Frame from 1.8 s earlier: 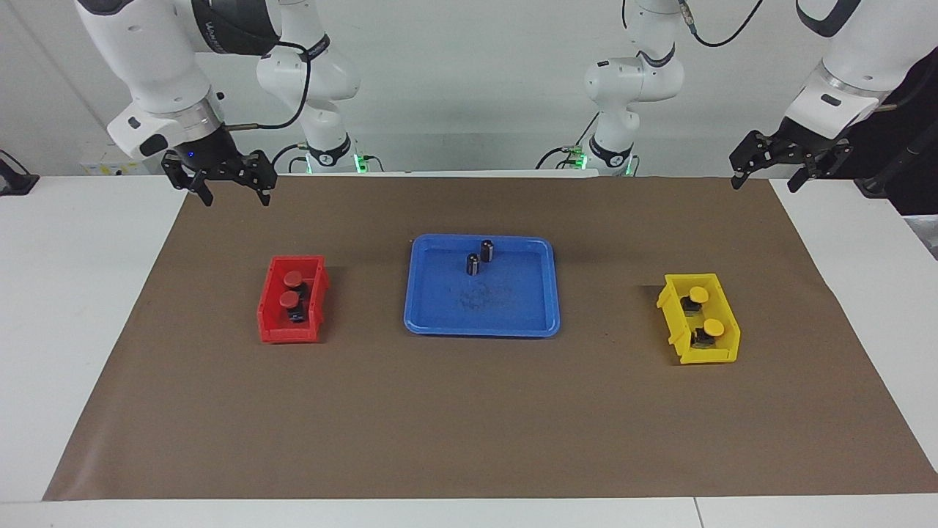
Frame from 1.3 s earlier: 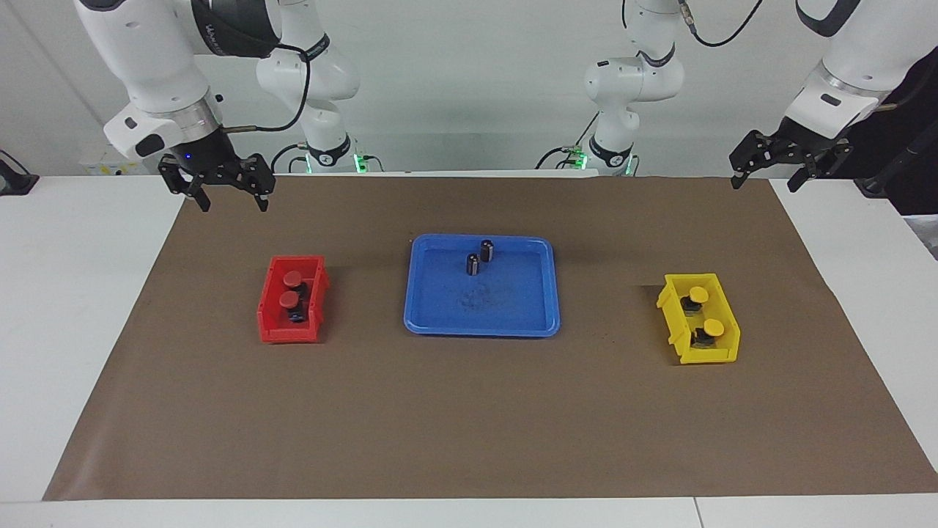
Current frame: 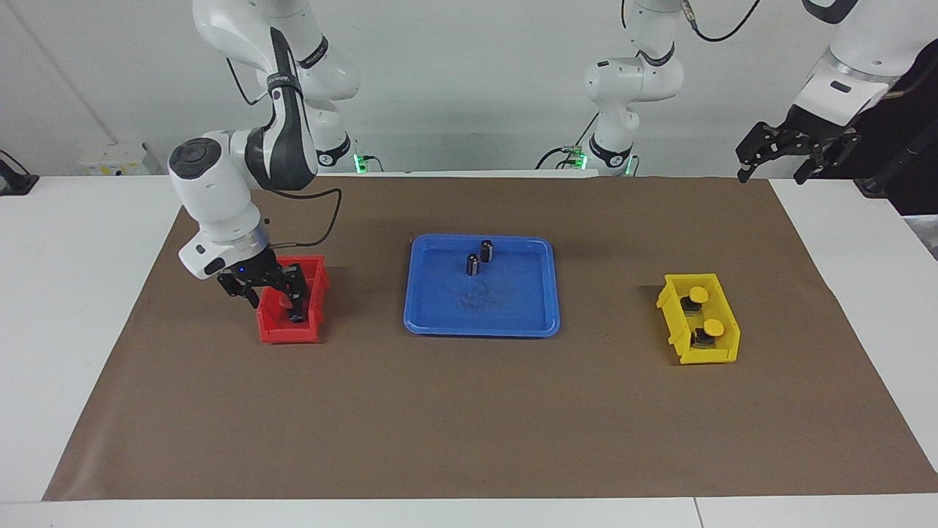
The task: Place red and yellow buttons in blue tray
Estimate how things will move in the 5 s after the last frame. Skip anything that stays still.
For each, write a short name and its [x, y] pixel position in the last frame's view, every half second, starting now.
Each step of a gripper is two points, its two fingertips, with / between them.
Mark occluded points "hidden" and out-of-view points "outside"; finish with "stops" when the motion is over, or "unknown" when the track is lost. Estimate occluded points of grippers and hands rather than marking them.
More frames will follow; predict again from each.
red button: [292, 307] [292, 307] [292, 307] [292, 307] [302, 294] [401, 294] [453, 307] [465, 306] stops
yellow button: [695, 299] [695, 299] [695, 299] [695, 299] [695, 299] [695, 299] [695, 299] [697, 300] [715, 284] [630, 285] [517, 294]
robot's left gripper: [746, 178]/[798, 179] [728, 209]/[776, 209] [714, 245]/[755, 246] [709, 266]/[749, 266] [692, 284]/[730, 285] [685, 295]/[720, 296] [682, 301]/[716, 302] [687, 302]/[706, 303] [724, 283]/[745, 283] [572, 285]/[592, 285] [507, 294]/[524, 293]
robot's right gripper: [256, 304]/[293, 303] [267, 305]/[297, 305] [275, 306]/[302, 305] [281, 306]/[299, 306] [272, 290]/[293, 289] [398, 292]/[417, 294] [446, 310]/[464, 312] [456, 304]/[473, 307] [449, 305]/[480, 309] [310, 294]/[352, 298] [270, 291]/[305, 289]

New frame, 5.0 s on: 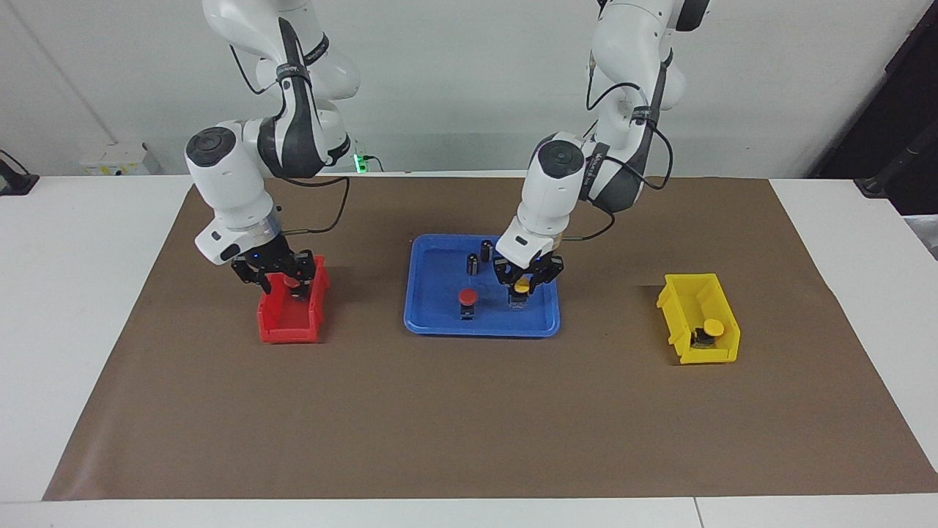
red button: [296, 285] [296, 285] [295, 284] [311, 282] [353, 280] [396, 279] [422, 293] [428, 298] stops
yellow button: [708, 333] [708, 333] [708, 333] [708, 333] [708, 333] [708, 333] [708, 333] [712, 333] [618, 306] [541, 287] [539, 290]
robot's left gripper: [511, 293]/[529, 293] [493, 295]/[515, 294] [545, 287]/[586, 282] [721, 300]/[767, 300] [711, 336]/[750, 336] [702, 339]/[736, 340] [692, 336]/[724, 337] [708, 334]/[726, 334] [644, 297]/[663, 296] [531, 289]/[548, 289] [529, 294]/[548, 294]
robot's right gripper: [267, 292]/[302, 290] [279, 283]/[310, 281] [277, 284]/[306, 282] [286, 286]/[305, 285] [276, 271]/[296, 270] [397, 280]/[416, 281] [413, 297]/[431, 298] [419, 297]/[436, 297] [405, 291]/[440, 292] [303, 268]/[350, 276] [226, 223]/[275, 231]

